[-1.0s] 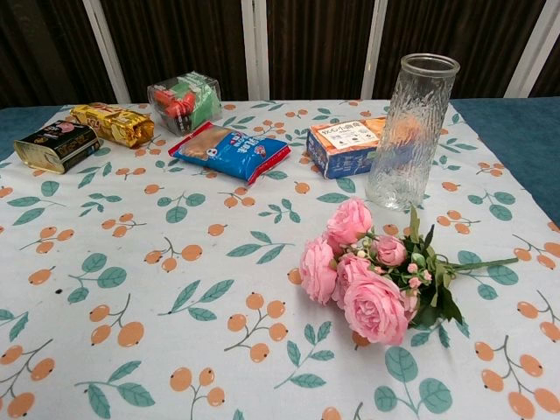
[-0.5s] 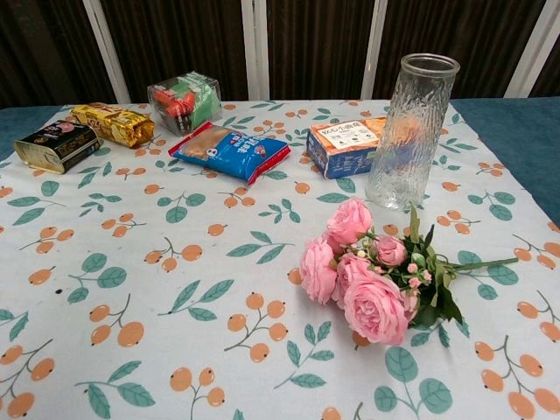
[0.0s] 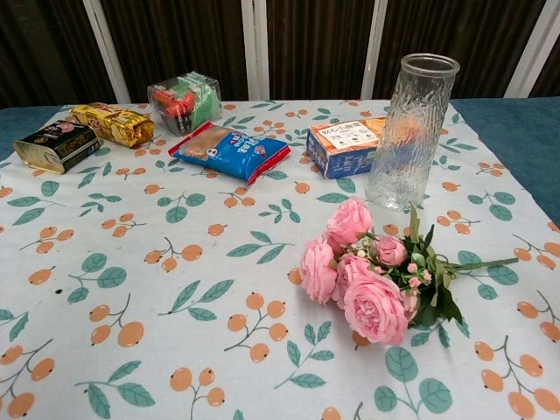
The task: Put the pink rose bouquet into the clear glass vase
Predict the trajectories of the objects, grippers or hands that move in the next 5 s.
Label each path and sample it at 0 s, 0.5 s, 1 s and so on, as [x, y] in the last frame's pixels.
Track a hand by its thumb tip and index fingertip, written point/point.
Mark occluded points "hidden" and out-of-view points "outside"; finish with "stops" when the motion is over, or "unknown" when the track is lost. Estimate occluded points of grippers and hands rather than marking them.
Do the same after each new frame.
pink rose bouquet: [388, 274] [388, 274] [387, 273] [386, 272] [384, 282] [403, 212] [477, 66] [504, 4] [450, 11] [436, 13] [440, 12]
five-fingered robot hand: outside [493, 322]/[433, 200] [440, 319]/[392, 210] [395, 309]/[356, 204] [377, 302]/[348, 238] [395, 235]/[371, 177] [429, 132]/[407, 76] outside outside outside outside

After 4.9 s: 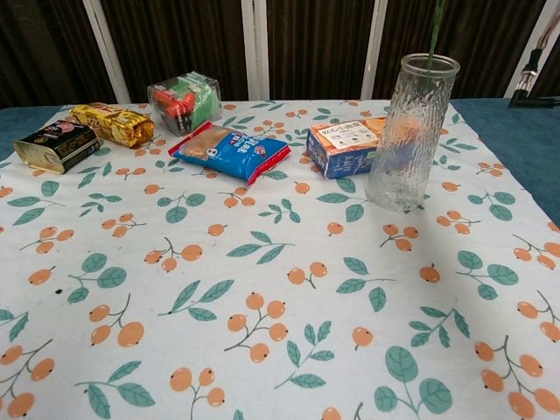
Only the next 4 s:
pink rose bouquet: [439, 13] [445, 7] [442, 10] [440, 15] [441, 21] [444, 26] [449, 32] [450, 36] [450, 37]
five-fingered robot hand: outside outside outside outside outside [419, 9]/[450, 4] [434, 43]/[462, 26] [460, 97]/[487, 53] [493, 130]/[513, 61]

